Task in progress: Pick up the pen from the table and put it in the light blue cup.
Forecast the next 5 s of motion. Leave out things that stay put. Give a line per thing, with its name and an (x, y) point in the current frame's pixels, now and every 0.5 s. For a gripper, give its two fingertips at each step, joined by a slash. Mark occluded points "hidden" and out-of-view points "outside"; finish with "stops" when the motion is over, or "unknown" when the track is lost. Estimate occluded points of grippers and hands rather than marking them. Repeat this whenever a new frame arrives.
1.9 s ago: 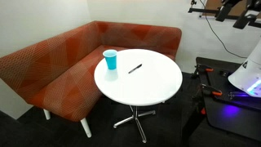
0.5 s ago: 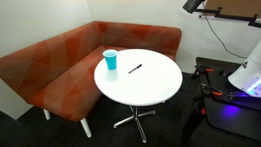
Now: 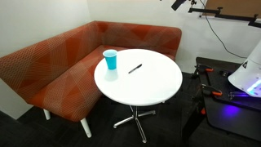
gripper: (172, 8)/outside (161, 5)/outside (158, 17)/(143, 7) (155, 26)/(141, 17) (155, 30)/(141, 21) (152, 42)/(138, 35) (147, 49)/(135, 42) (142, 53)/(131, 48) (143, 58)/(133, 54) (143, 63)/(133, 59) (143, 64)/(133, 61)

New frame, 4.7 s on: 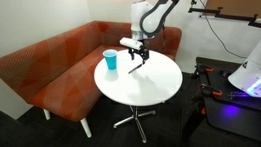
black pen: (135, 69) (135, 69) (135, 69) (135, 69) (135, 69) (135, 68) (134, 64) (134, 53) (131, 44) (126, 38) (125, 38)
gripper: (143, 64)/(133, 59) (143, 65)/(133, 61) (142, 67)/(132, 64) (142, 68)/(134, 65) (141, 68)/(135, 66) (138, 67)/(137, 67) (137, 62)/(136, 62) (137, 50)/(135, 49) (134, 40)/(133, 39) (130, 32)/(128, 31) (128, 31)/(126, 30)

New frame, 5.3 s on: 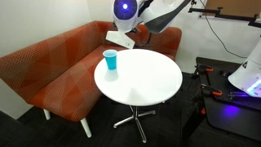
gripper: (125, 30)/(124, 30) (120, 31)/(119, 30) (117, 33)/(115, 32) (115, 36)/(114, 36) (114, 41)/(113, 41) (113, 44)/(111, 43) (113, 45)/(111, 45) (113, 48)/(112, 48) (116, 49)/(108, 48) (116, 49)/(104, 48) (114, 42)/(100, 40)

